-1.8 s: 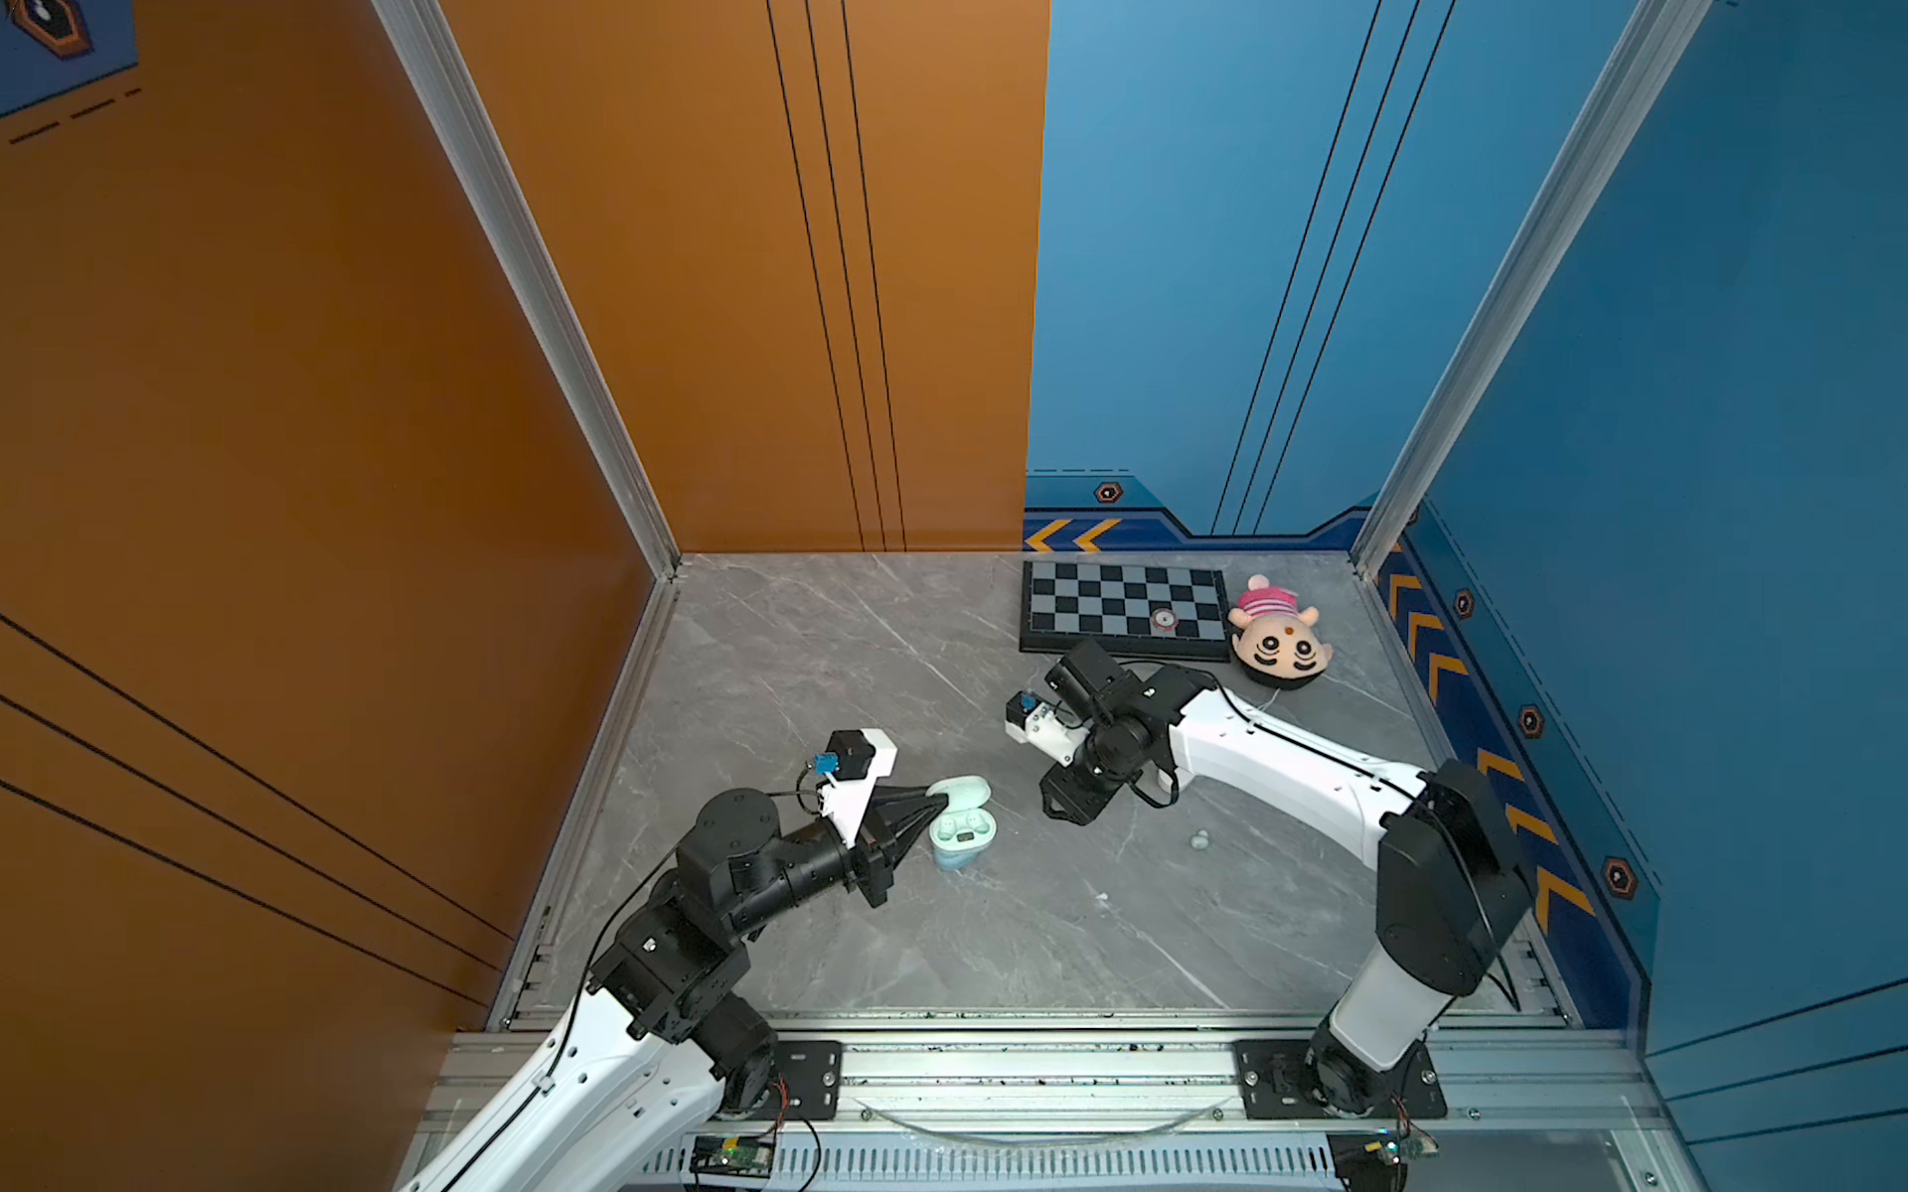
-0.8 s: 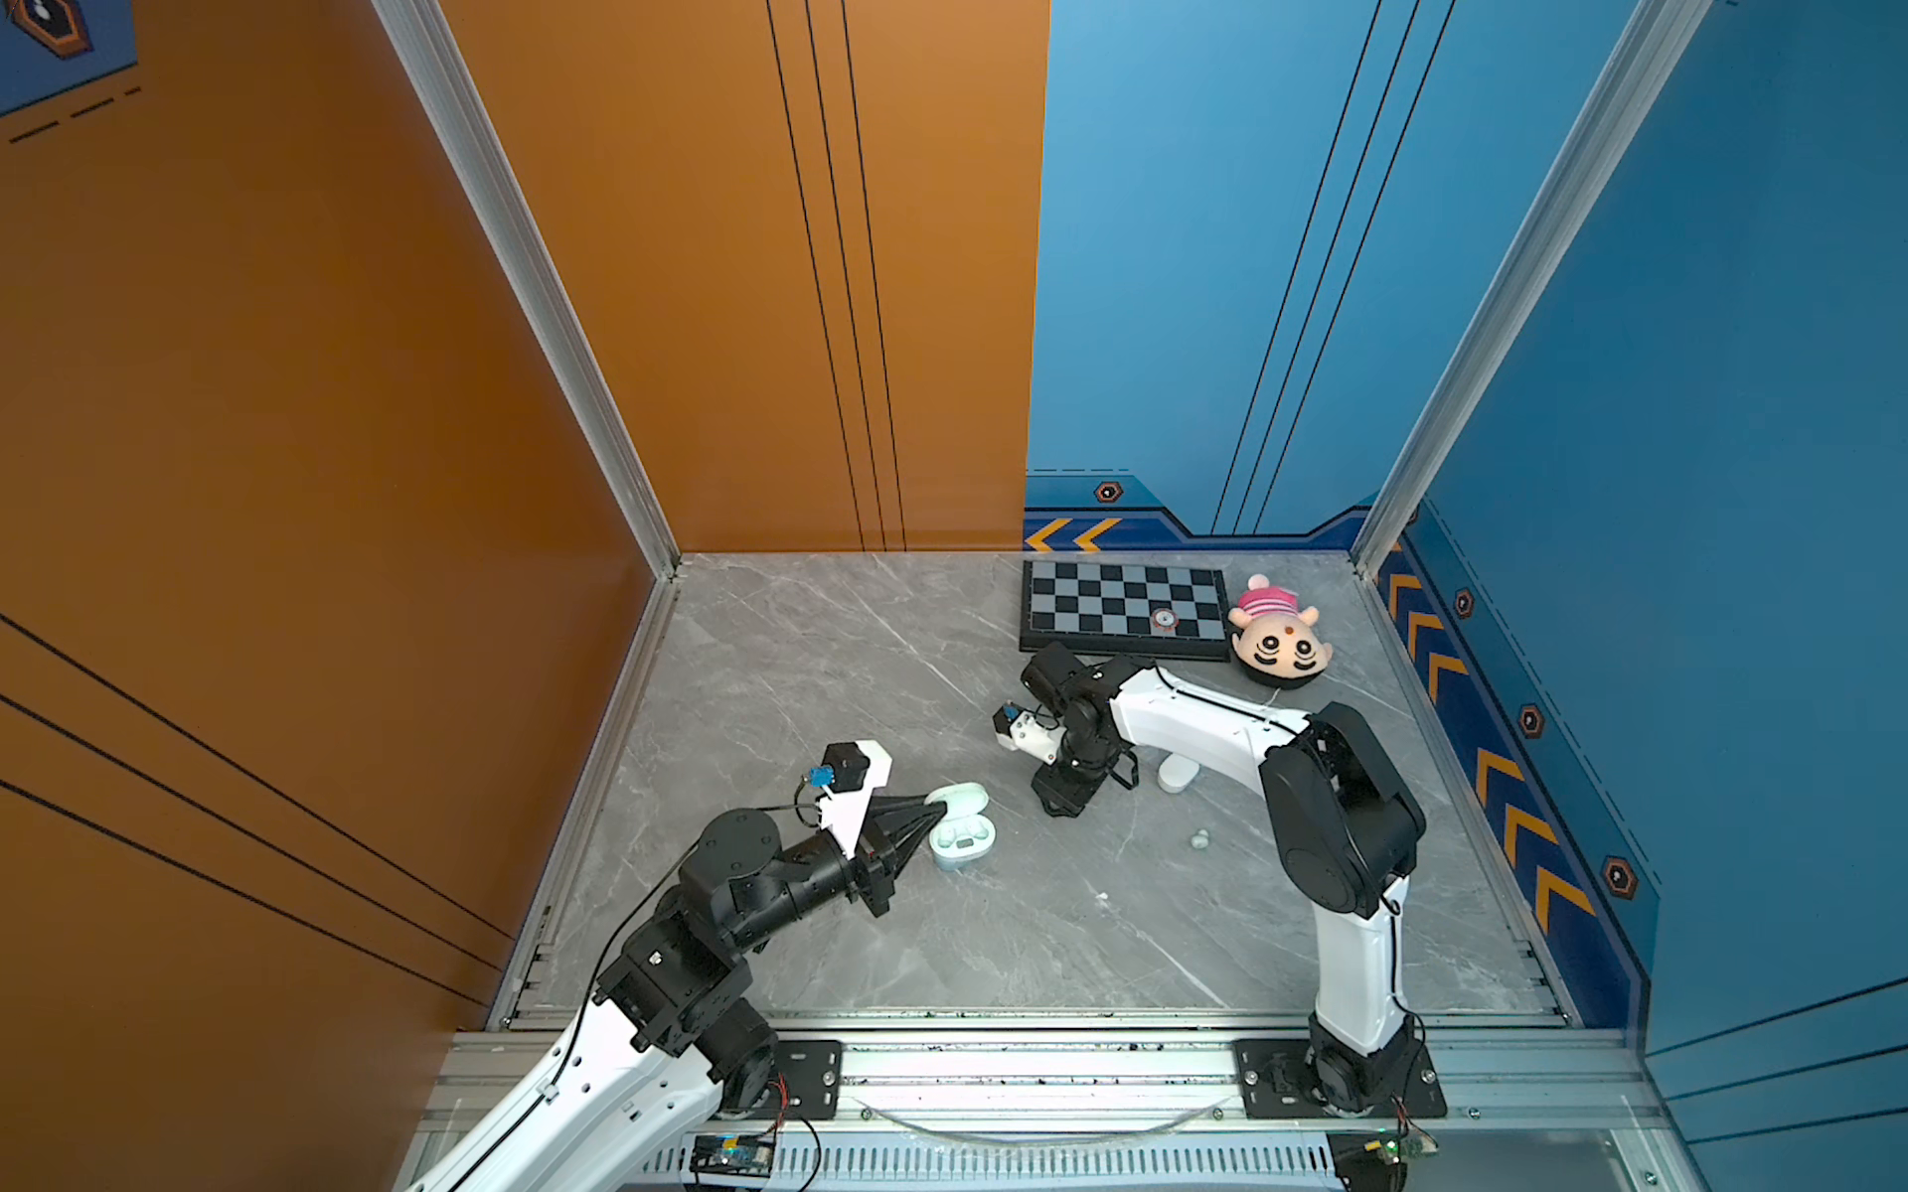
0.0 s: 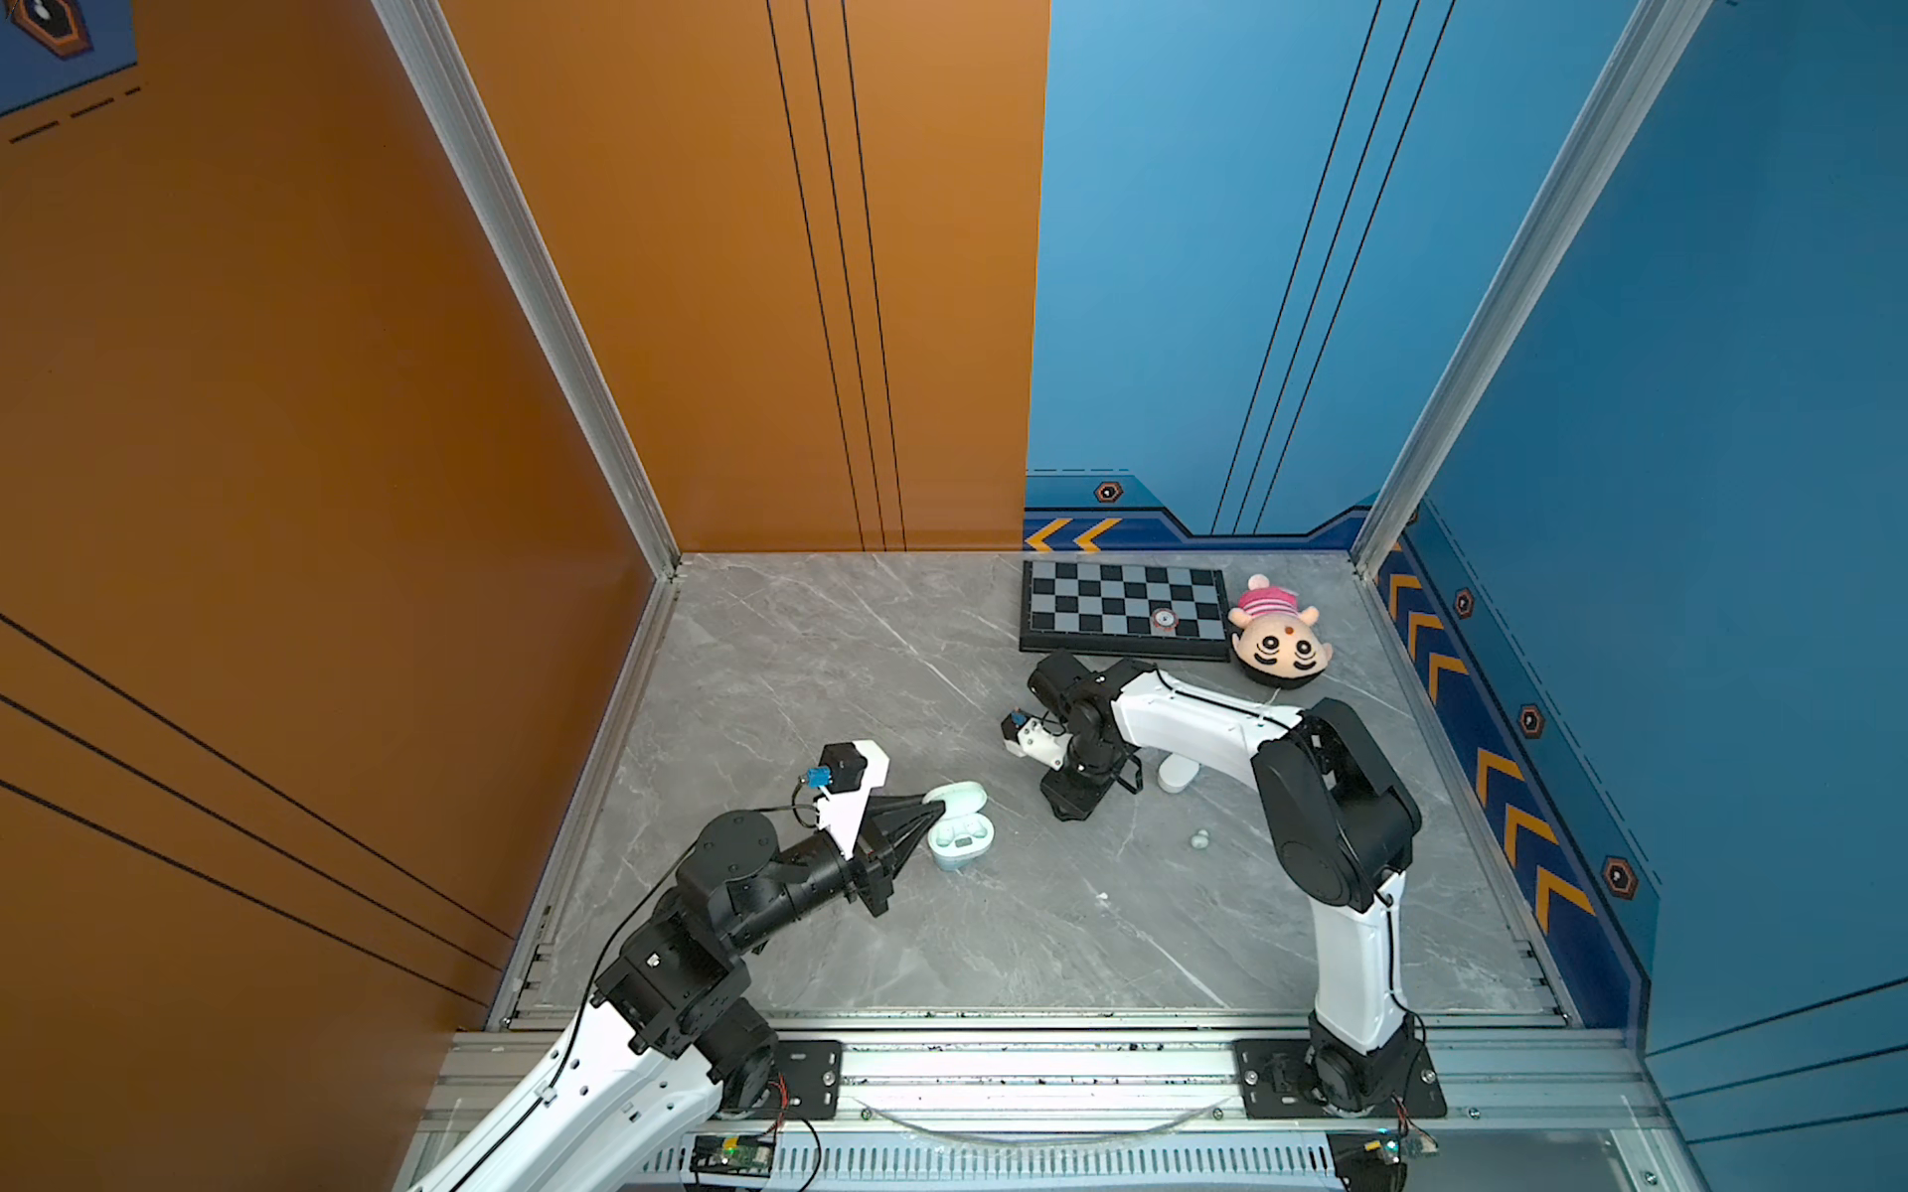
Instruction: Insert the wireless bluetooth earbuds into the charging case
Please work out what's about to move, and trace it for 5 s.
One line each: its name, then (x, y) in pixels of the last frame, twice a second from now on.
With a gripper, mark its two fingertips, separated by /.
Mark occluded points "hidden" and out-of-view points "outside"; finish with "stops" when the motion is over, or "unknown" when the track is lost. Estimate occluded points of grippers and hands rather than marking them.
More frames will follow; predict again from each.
mint green charging case: (960, 822) (955, 822) (954, 820) (968, 793) (991, 760) (1005, 743) (1012, 740) stops
mint green earbud: hidden hidden hidden (1088, 754) (1071, 729) (1051, 723) (1032, 736) (1025, 741) stops
robot's left gripper: (940, 801)/(944, 806) (935, 802)/(940, 806) (934, 801)/(939, 805) (946, 778)/(950, 783) (967, 746)/(972, 750) (987, 726)/(991, 730) (990, 723)/(995, 727) stops
robot's right gripper: (1061, 817)/(1076, 798) (1066, 813)/(1076, 801) (1070, 807)/(1075, 800) (1077, 753)/(1084, 751) (1068, 713)/(1074, 713) (1032, 702)/(1037, 703) (1025, 718)/(1029, 719) (1019, 730)/(1024, 731) (1016, 731)/(1027, 732) (1026, 714)/(1039, 716) (1078, 658)/(1091, 660)

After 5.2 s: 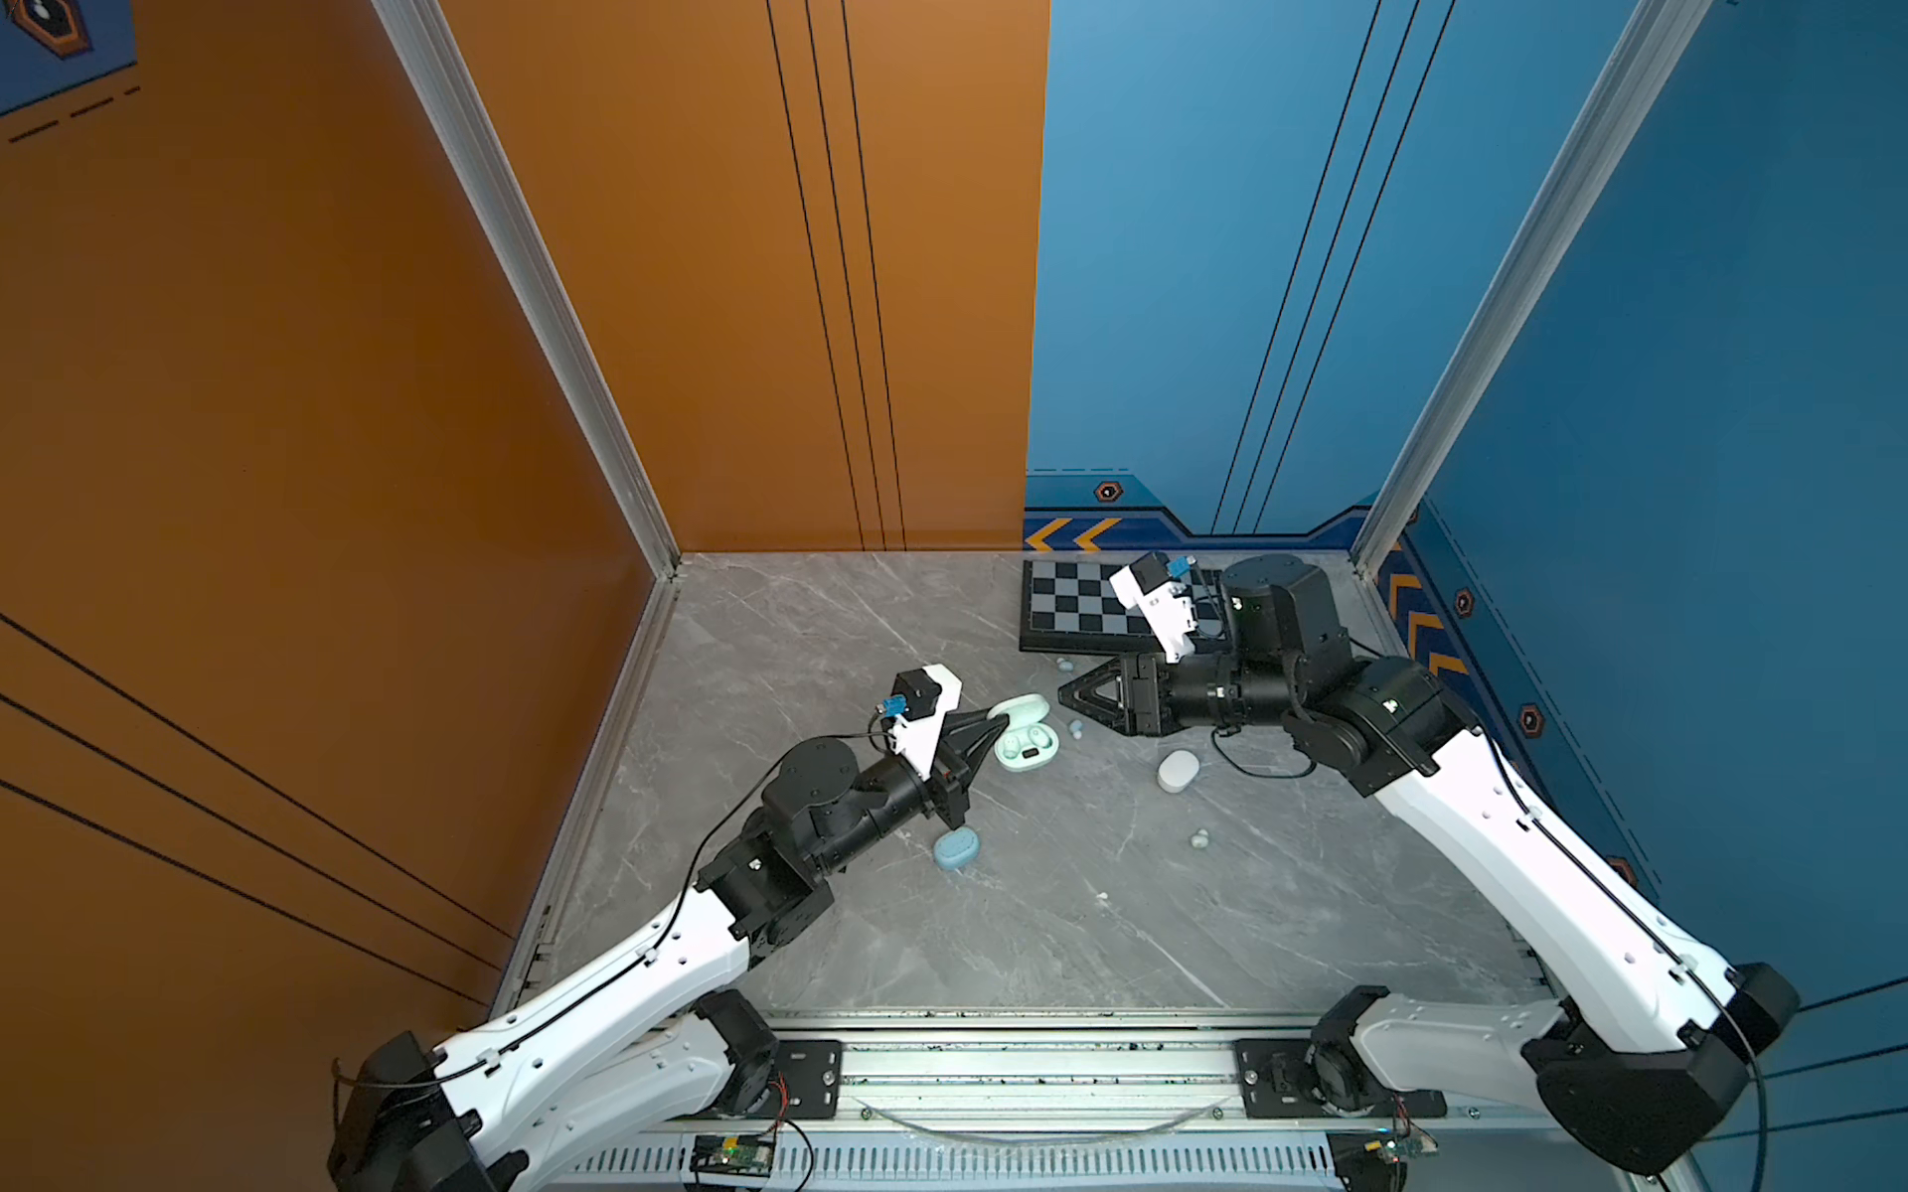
robot's right gripper: (1061, 695)/(1080, 692) (1041, 724)/(1066, 719) (1049, 716)/(1075, 712) (1179, 716)/(1203, 730) (1182, 795)/(1206, 779) (1197, 872)/(1197, 842) (1193, 855)/(1193, 826) (1196, 857)/(1196, 834) (1192, 841)/(1193, 830) (1151, 764)/(1158, 756) (1125, 733)/(1132, 731)

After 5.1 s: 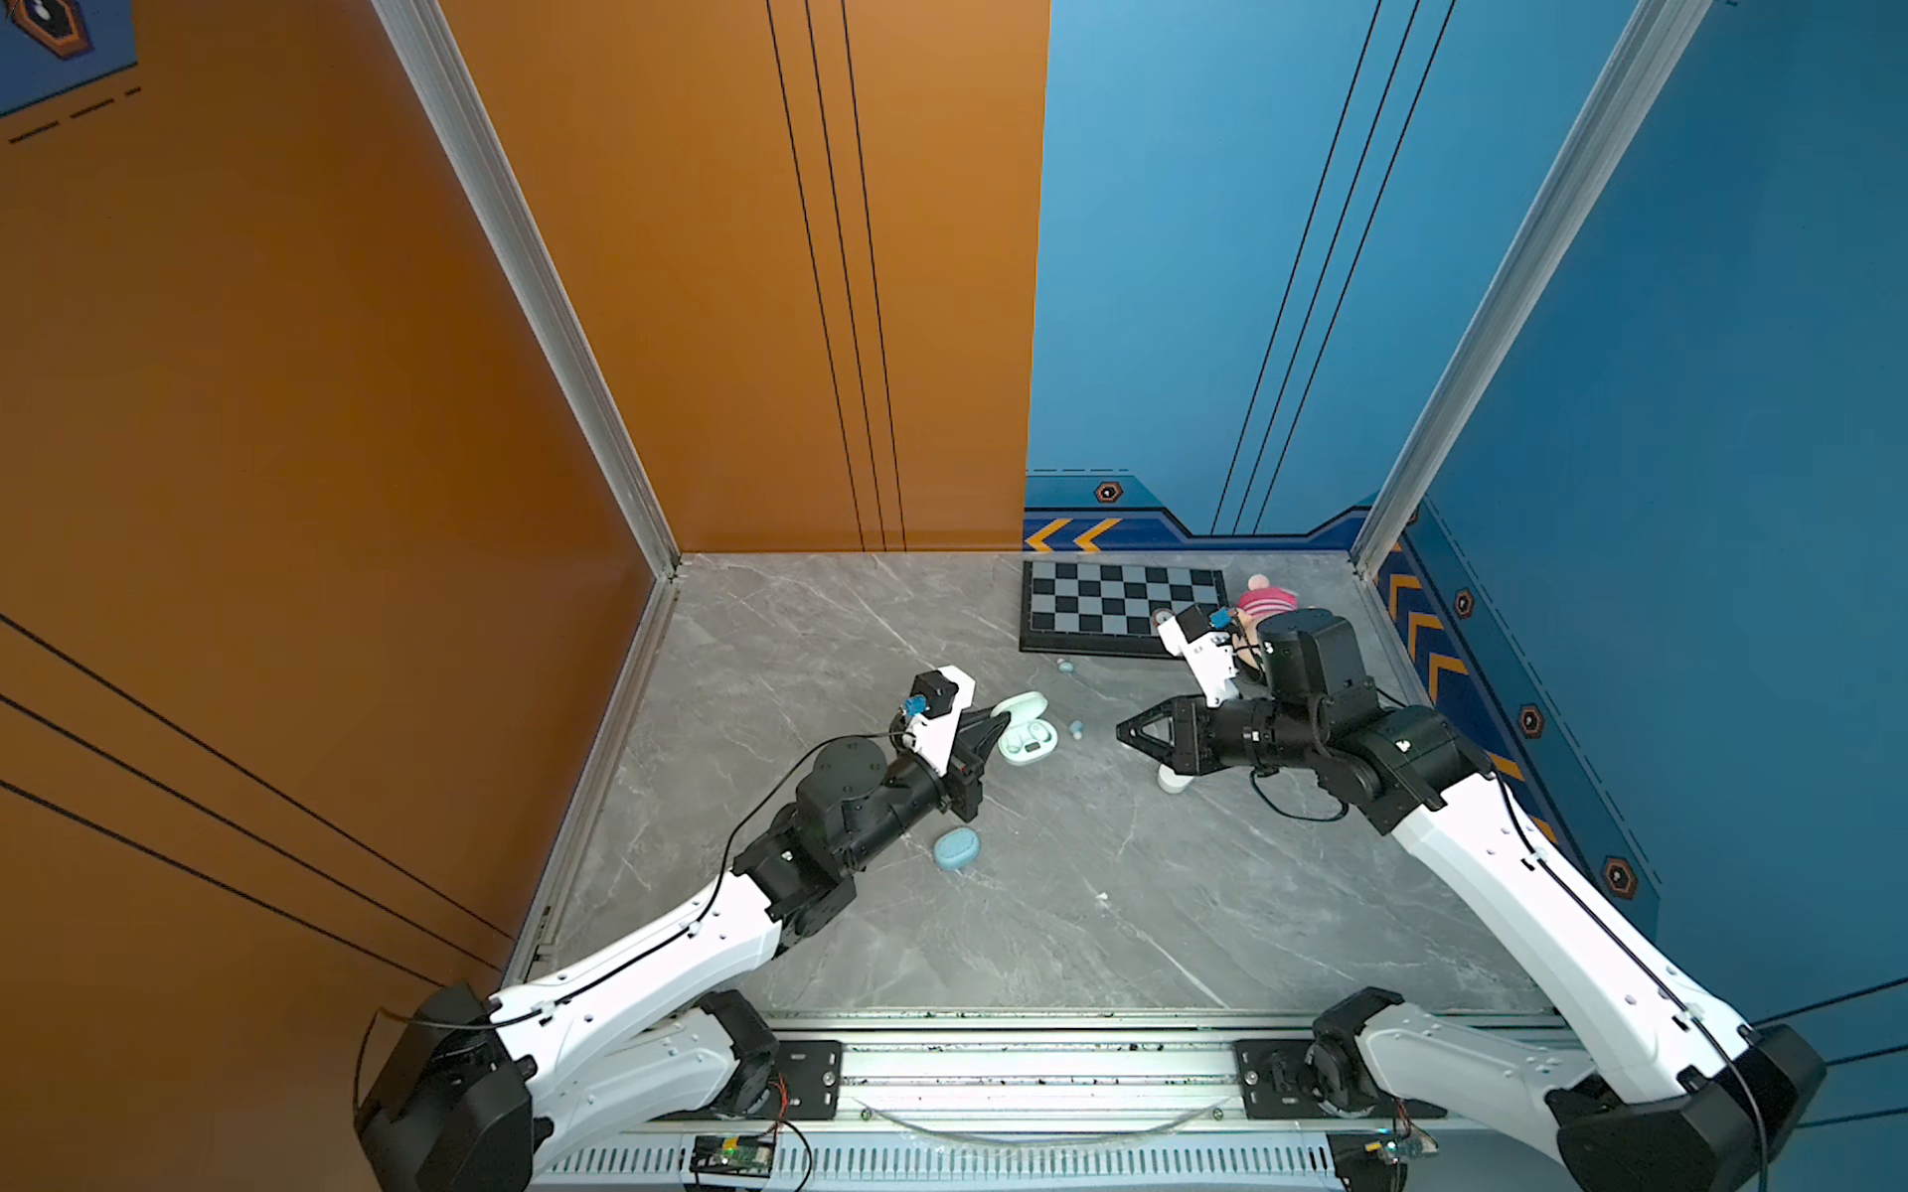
mint green charging case: (1026, 727) (1037, 712) (1036, 713) (1036, 713) (1039, 715) (1059, 730) (1132, 800) (1189, 864) stops
mint green earbud: (1017, 745) (1031, 733) hidden hidden hidden (1052, 744) (1121, 814) (1181, 876) (1178, 867) stops
mint green earbud: hidden (1046, 745) hidden hidden hidden (1073, 740) (1141, 814) (1198, 876) stops
robot's left gripper: (1002, 711)/(1007, 715) (1018, 698)/(1022, 702) (1018, 697)/(1023, 701) (1018, 697)/(1023, 701) (1018, 698)/(1024, 702) (1031, 703)/(1036, 707) (1130, 787)/(1133, 793) (1180, 841)/(1183, 846) (1175, 828)/(1180, 835) (1165, 812)/(1187, 843) (1080, 749)/(1128, 805)
robot's right gripper: (1119, 733)/(1126, 731) (1042, 732)/(1048, 732) (1023, 718)/(1029, 719) (1024, 718)/(1031, 719) (1019, 704)/(1036, 706) (1090, 622)/(1106, 627) (1221, 689)/(1243, 710) (1247, 726)/(1270, 750) (1242, 733)/(1266, 758) (1243, 749)/(1272, 778) (1221, 792)/(1255, 818)

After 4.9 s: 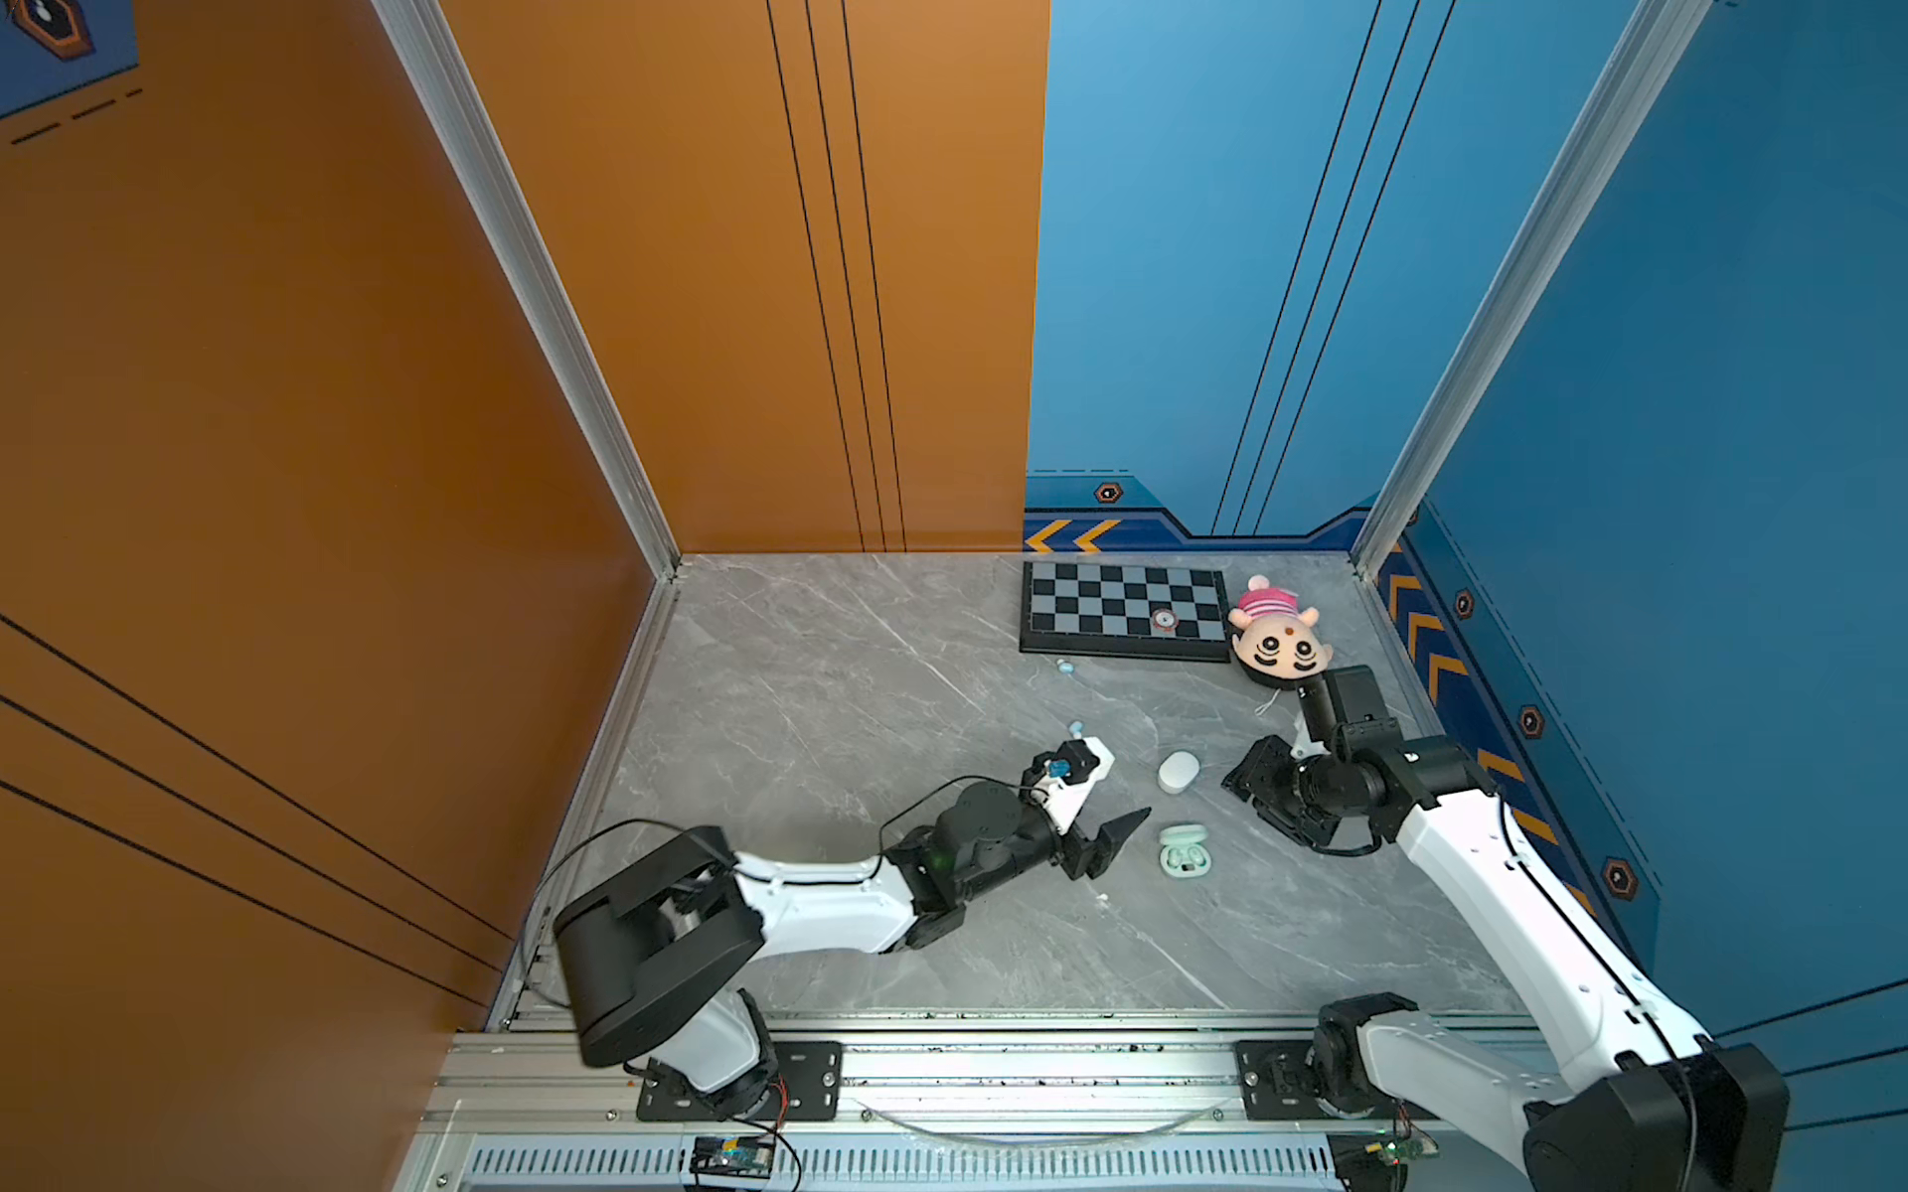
robot's left gripper: (1104, 759)/(1146, 809) (997, 751)/(1062, 813) (971, 760)/(1039, 812) (966, 759)/(1036, 808) (961, 756)/(1032, 803) (863, 743)/(938, 758) (776, 793)/(850, 776) (784, 817)/(856, 793) (796, 816)/(869, 803) (765, 816)/(842, 819) (741, 835)/(820, 833)
robot's right gripper: (1225, 783)/(1259, 810) (1195, 797)/(1233, 815) (1185, 820)/(1226, 825) (1189, 844)/(1230, 844) (1192, 866)/(1233, 861) (1123, 784)/(1162, 783) (987, 779)/(1022, 769) (951, 789)/(991, 816) (930, 772)/(971, 794) (948, 819)/(963, 777) (957, 880)/(941, 836)

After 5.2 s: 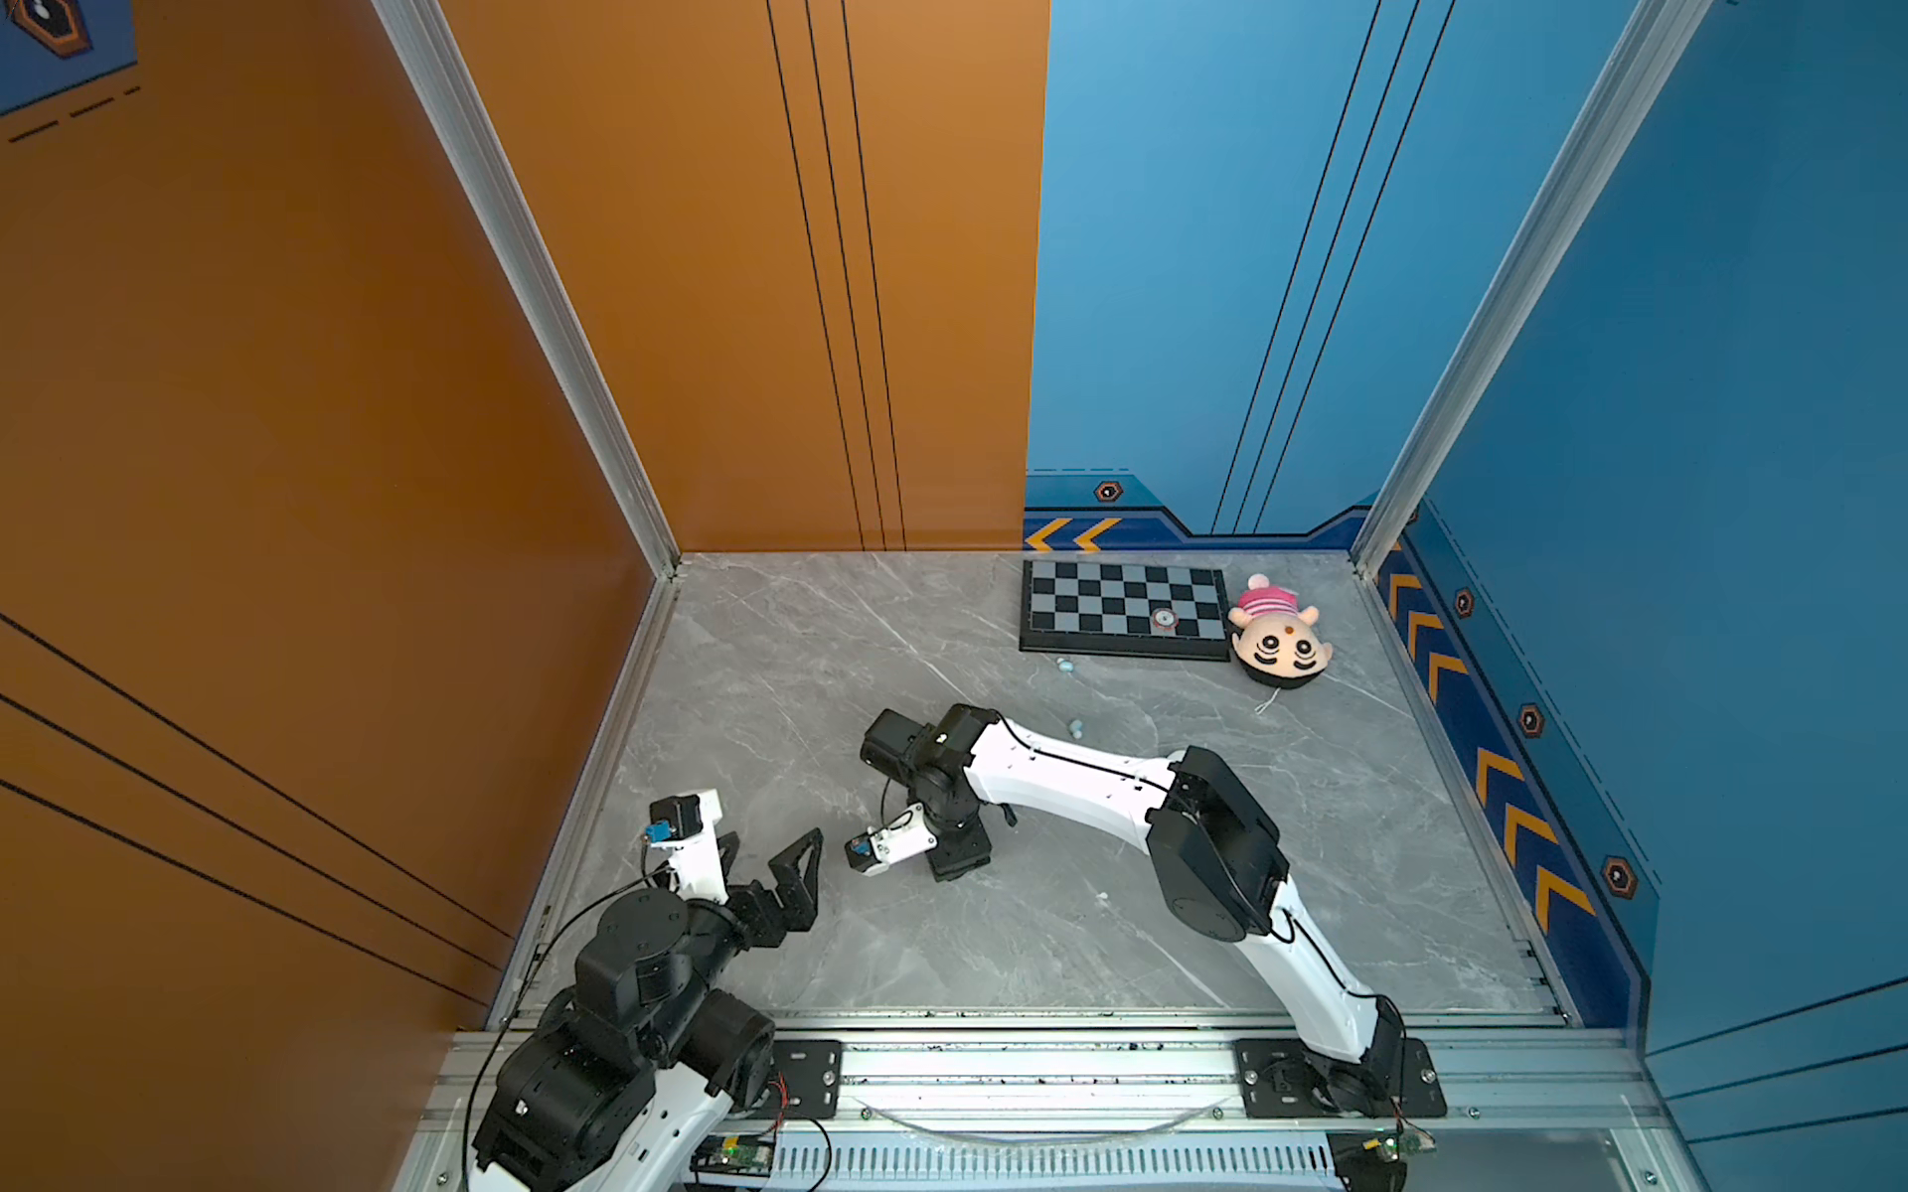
light blue charging case: hidden hidden hidden hidden (948, 713) (947, 638) (933, 638) (933, 641) (930, 653) (930, 670) (952, 693)
robot's left gripper: (740, 837)/(819, 835) (739, 837)/(819, 835) (740, 838)/(819, 835) (741, 833)/(822, 834) (808, 755)/(882, 780) (878, 712)/(944, 755) (879, 663)/(947, 702) (901, 644)/(953, 673) (926, 633)/(949, 647) (922, 662)/(943, 681) (945, 706)/(959, 733)
robot's right gripper: (952, 877)/(936, 833) (951, 867)/(935, 825) (959, 867)/(949, 830) (954, 861)/(952, 832) (930, 692)/(949, 675) (944, 621)/(957, 619) (925, 621)/(933, 620) (925, 624)/(932, 622) (925, 625)/(932, 624) (1014, 616)/(1024, 620) (1045, 722)/(1050, 701)

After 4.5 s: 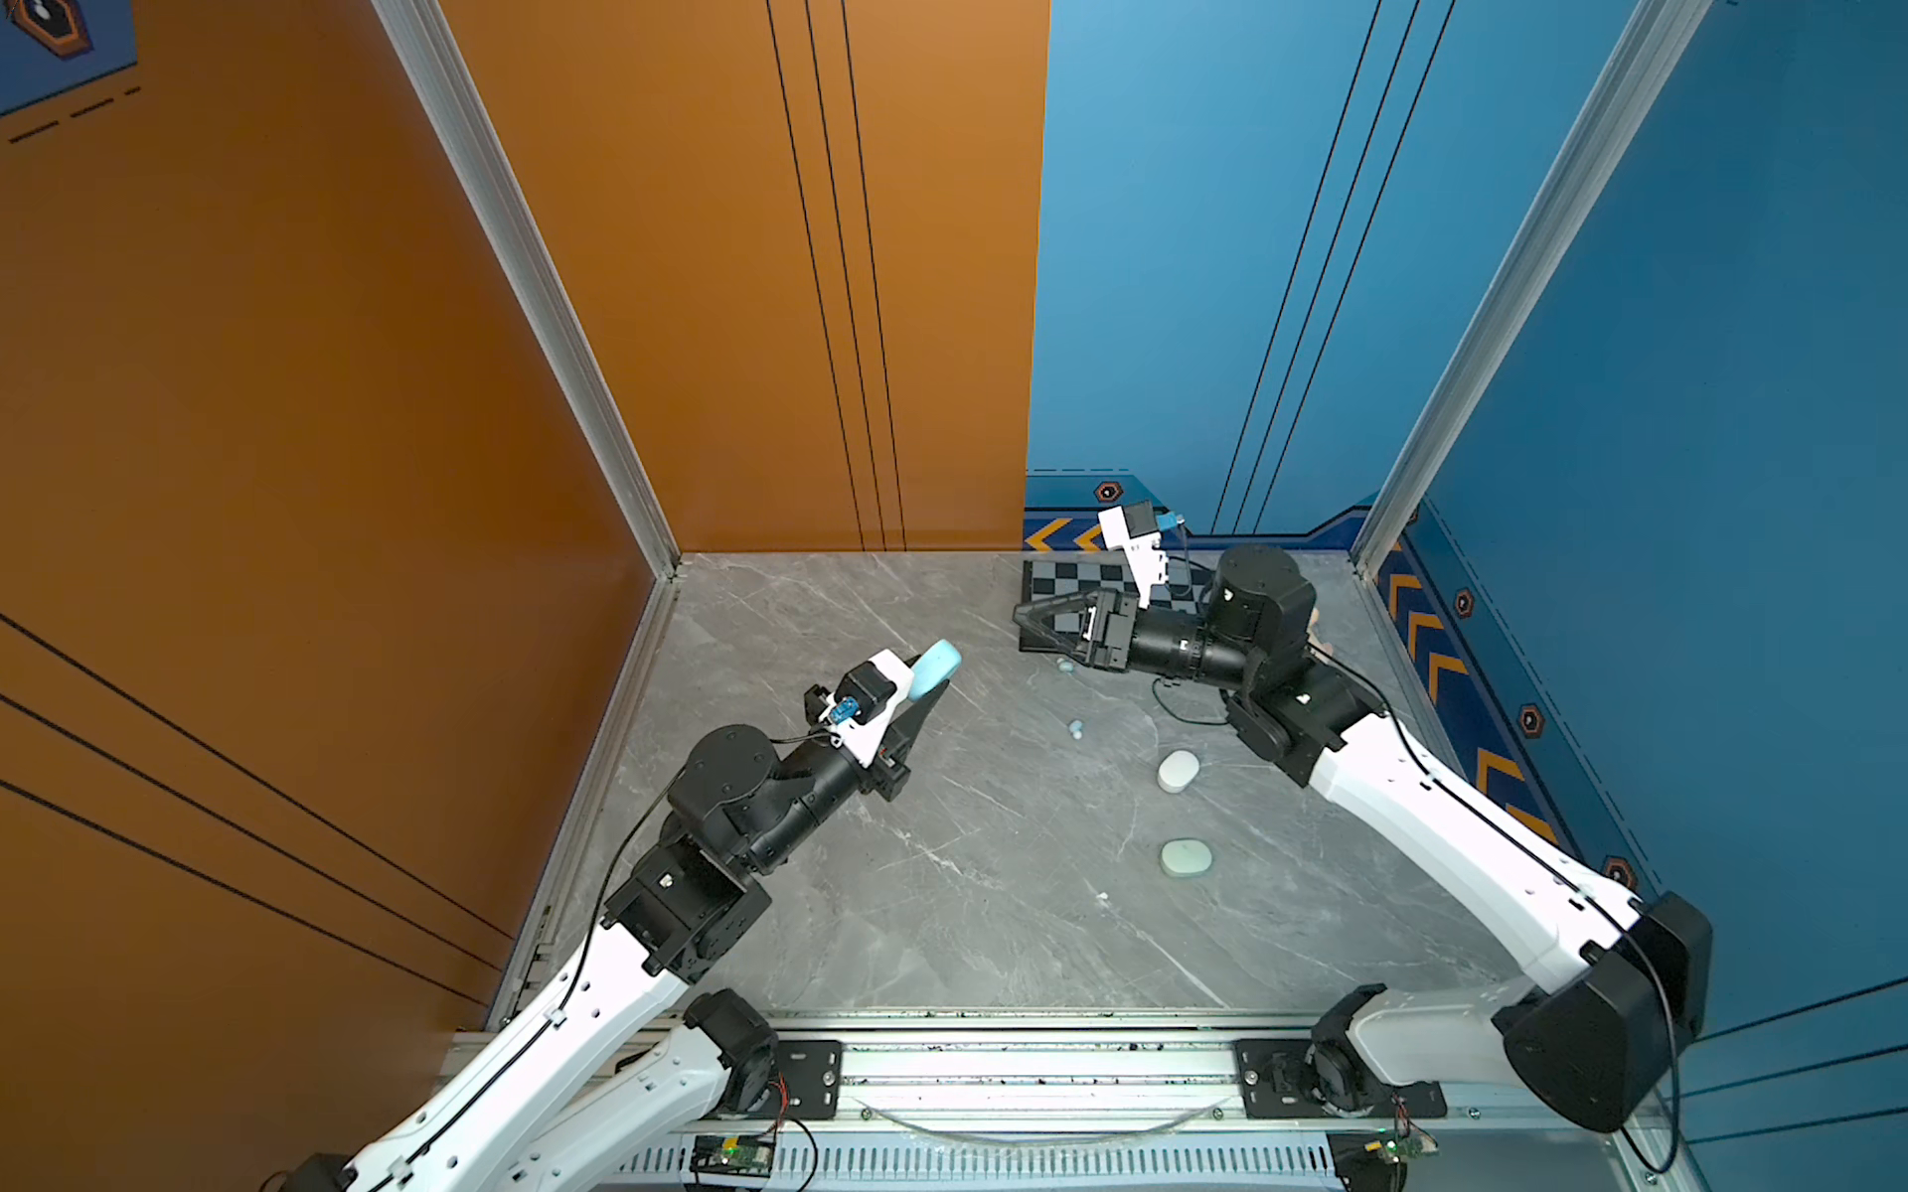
light blue charging case: (930, 670) (952, 693) (974, 716) (987, 730) (986, 729) (985, 721) (992, 705) (999, 698) (990, 716) stops
robot's left gripper: (922, 662)/(943, 681) (945, 706)/(959, 733) (971, 719)/(983, 748) (970, 718)/(982, 746) (970, 717)/(981, 746) (970, 711)/(982, 740) (955, 685)/(983, 735) (975, 700)/(994, 748) (988, 704)/(1003, 755) stops
robot's right gripper: (1014, 616)/(1024, 620) (1045, 722)/(1050, 701) (992, 707)/(1003, 694) (967, 734)/(974, 724) (974, 720)/(981, 712) (975, 714)/(979, 709) (1000, 681)/(1003, 673) (1011, 692)/(1011, 670) (1005, 710)/(1002, 685) (995, 731)/(992, 705) (996, 728)/(993, 701)

